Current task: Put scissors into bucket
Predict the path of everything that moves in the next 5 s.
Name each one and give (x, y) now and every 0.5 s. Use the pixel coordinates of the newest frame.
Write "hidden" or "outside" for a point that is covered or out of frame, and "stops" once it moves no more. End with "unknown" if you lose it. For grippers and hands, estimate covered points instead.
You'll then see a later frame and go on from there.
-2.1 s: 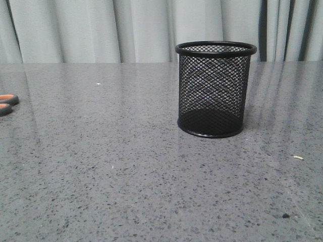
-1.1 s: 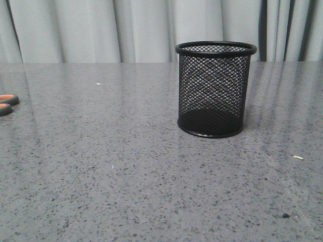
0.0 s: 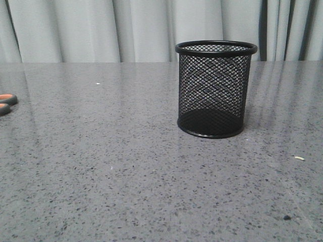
grey and orange scissors: (7, 104) (7, 104) (7, 104) (7, 104) (7, 104) (7, 104) (7, 104) (8, 103) (8, 68) (15, 9) hidden

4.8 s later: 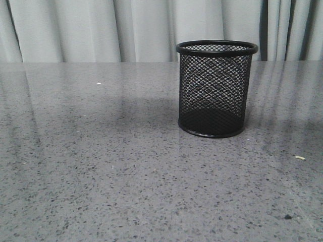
grey and orange scissors: hidden hidden hidden hidden (203, 7) (222, 11) (238, 23) (243, 38) (247, 49) stops

